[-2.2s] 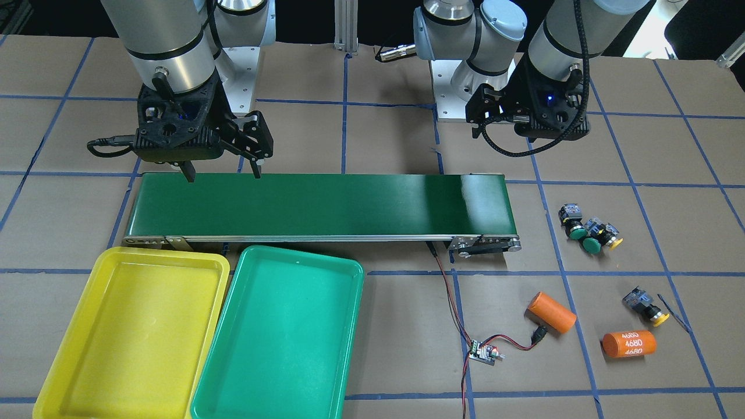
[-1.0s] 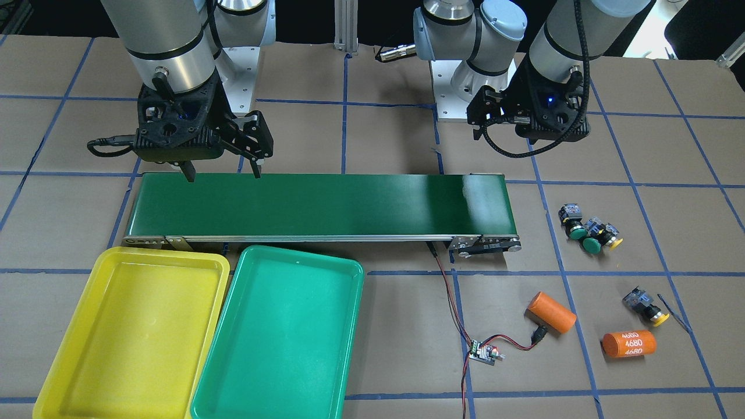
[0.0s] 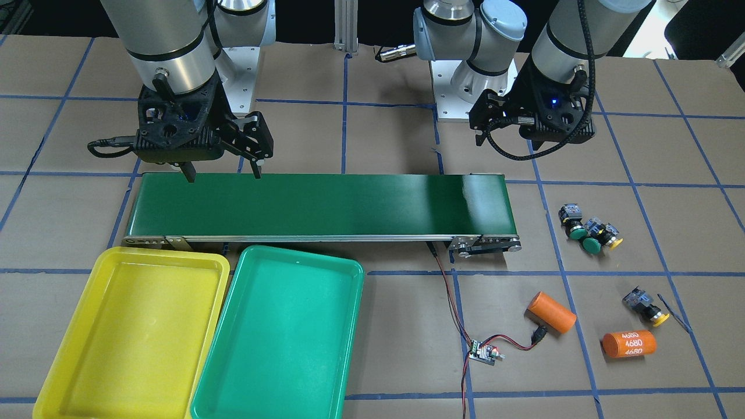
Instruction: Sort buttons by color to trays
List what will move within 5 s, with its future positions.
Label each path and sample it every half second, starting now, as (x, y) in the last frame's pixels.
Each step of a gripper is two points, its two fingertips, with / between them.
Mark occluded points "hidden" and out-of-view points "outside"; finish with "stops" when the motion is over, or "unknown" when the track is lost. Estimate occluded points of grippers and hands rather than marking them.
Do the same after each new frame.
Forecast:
robot's left gripper: (530, 148)/(479, 144) (534, 159)/(483, 155) (534, 164)/(484, 161) (571, 178)/(524, 180) (627, 244)/(578, 242) (651, 307)/(604, 305) (660, 338)/(613, 337) (662, 340)/(617, 339) (662, 339)/(617, 339) (657, 340)/(613, 339) (655, 340)/(611, 340)

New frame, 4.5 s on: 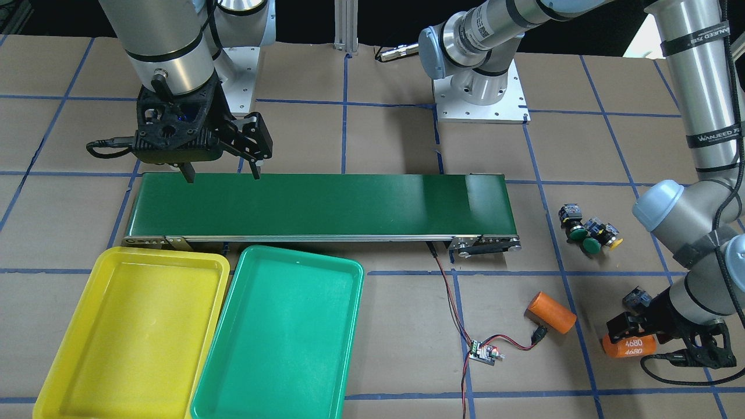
orange cylinder marked 4680: (629, 343) (629, 343) (629, 343) (630, 342) (631, 341) (601, 296) (551, 226) (527, 213) (504, 202) (485, 194) (479, 195)
robot's left gripper: (657, 340)/(613, 339) (655, 340)/(611, 340) (653, 340)/(610, 340) (652, 341)/(610, 341) (656, 343)/(616, 343) (641, 309)/(598, 305) (577, 231)/(532, 225) (522, 189)/(482, 182) (510, 192)/(473, 186) stops

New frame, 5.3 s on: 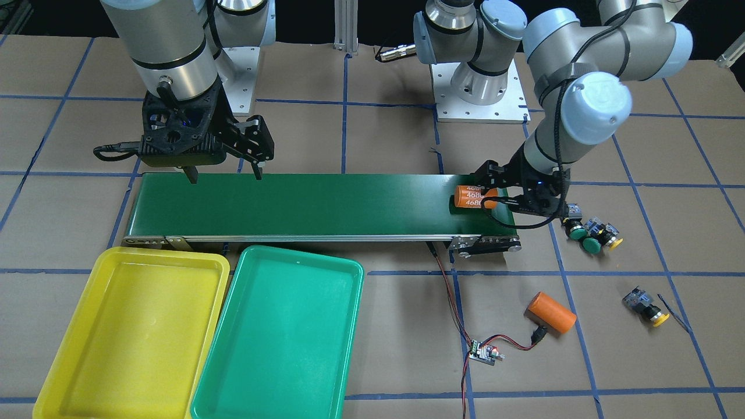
orange cylinder marked 4680: (475, 197) (469, 197) (462, 197) (454, 198) (447, 198) (440, 198) (434, 198) (427, 198) (418, 198) (409, 198) (401, 198)
plain orange cylinder: (552, 312) (552, 312) (552, 312) (552, 312) (552, 312) (552, 312) (552, 312) (552, 312) (552, 312) (558, 296) (563, 259)
robot's left gripper: (527, 198)/(484, 192) (565, 237)/(517, 227) (590, 306)/(541, 287) (584, 323)/(540, 300) (577, 323)/(537, 297) (572, 324)/(534, 297) (575, 327)/(536, 300) (571, 326)/(532, 299) (567, 325)/(530, 299) (578, 324)/(540, 301) (587, 260)/(543, 248)

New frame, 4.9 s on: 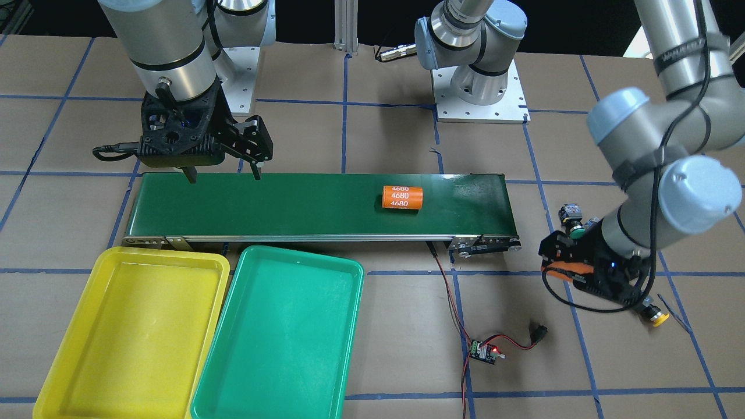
orange cylinder marked 4680: (402, 198) (393, 198) (385, 198) (376, 198) (368, 198) (360, 198) (352, 198) (344, 198) (334, 198) (325, 198) (319, 198)
plain orange cylinder: (569, 269) (525, 197) (509, 194) (498, 199) (486, 203) (477, 204) (470, 205) (463, 205) (453, 205) (444, 205) (439, 205)
robot's left gripper: (588, 271)/(545, 257) (547, 195)/(507, 195) (516, 198)/(477, 194) (512, 206)/(475, 201) (511, 205)/(471, 199) (531, 206)/(488, 201) (636, 235)/(586, 230) (666, 294)/(619, 292) (681, 319)/(640, 325) (675, 311)/(638, 320) (662, 301)/(628, 311)
robot's right gripper: (256, 176)/(198, 179) (257, 176)/(199, 180) (256, 177)/(198, 180) (252, 180)/(194, 182) (252, 181)/(194, 183) (254, 183)/(198, 185) (252, 185)/(196, 187) (232, 187)/(176, 187) (224, 187)/(168, 186) stops

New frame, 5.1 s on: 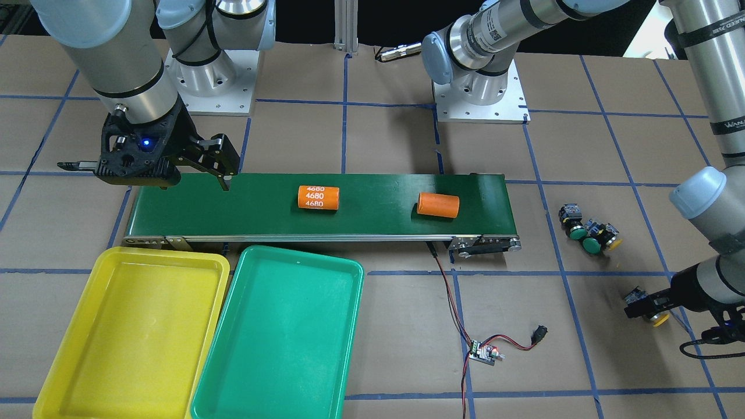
orange cylinder marked 4680: (318, 198) (308, 198) (298, 198) (289, 198) (280, 198) (272, 198) (263, 198) (255, 198) (246, 198) (239, 198) (230, 198)
plain orange cylinder: (438, 205) (428, 205) (419, 205) (410, 205) (402, 203) (394, 201) (386, 200) (377, 200) (369, 200) (361, 200) (353, 200)
yellow push button: (646, 307) (621, 282) (596, 256) (571, 231) (535, 222) (499, 214) (478, 209) (471, 208) (463, 208) (454, 208) (447, 208)
robot's left gripper: (662, 300)/(628, 310) (649, 295)/(633, 300) (637, 271)/(623, 274) (574, 220)/(559, 219) (513, 203)/(499, 202) (496, 200)/(482, 198) (508, 199)/(473, 196) (571, 216)/(526, 216) (624, 227)/(583, 233) (619, 227)/(584, 235) (614, 227)/(579, 235)
robot's right gripper: (226, 186)/(171, 185) (226, 186)/(170, 185) (226, 187)/(171, 185) (226, 187)/(171, 185) (226, 187)/(171, 185) (226, 187)/(171, 185) (225, 187)/(170, 185) (227, 186)/(172, 184) (230, 162)/(173, 160) (228, 146)/(170, 144) (236, 140)/(179, 142)

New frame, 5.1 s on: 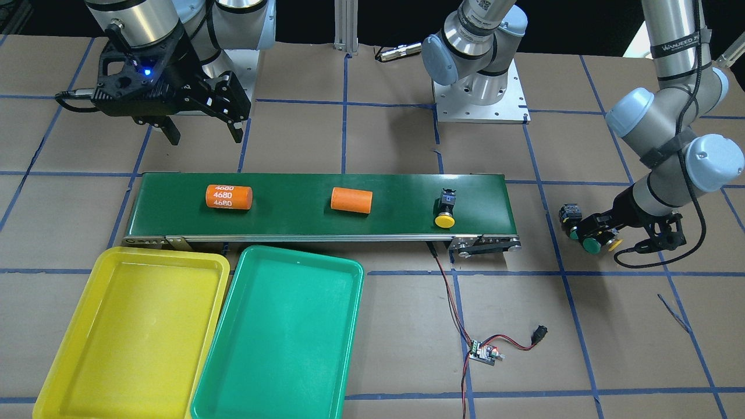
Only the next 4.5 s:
orange cylinder marked 4680: (228, 198) (220, 197) (211, 197) (202, 197) (193, 197) (186, 197) (177, 197) (167, 197) (157, 196) (150, 196)
plain orange cylinder: (352, 200) (343, 200) (335, 200) (326, 200) (316, 200) (310, 200) (302, 200) (291, 200) (282, 200) (276, 200)
yellow push button: (446, 208) (438, 208) (430, 208) (421, 208) (412, 208) (405, 208) (396, 208) (387, 208) (378, 208) (372, 208)
yellow push button: (603, 233) (603, 234) (603, 235) (568, 235) (525, 235) (501, 228) (487, 221) (478, 217) (468, 216) (461, 216)
robot's left gripper: (613, 227)/(579, 235) (605, 231)/(581, 237) (602, 234)/(587, 237) (586, 235)/(568, 236) (534, 237)/(515, 235) (500, 225)/(482, 222) (494, 216)/(477, 213) (508, 217)/(471, 210) (563, 226)/(518, 220) (633, 232)/(590, 217)
robot's right gripper: (237, 140)/(180, 142) (218, 142)/(156, 140) (214, 136)/(151, 134) (214, 134)/(151, 133) (215, 134)/(152, 133) (214, 134)/(152, 132) (213, 138)/(152, 136) (226, 147)/(169, 144) (236, 165)/(185, 164) (241, 173)/(192, 171)

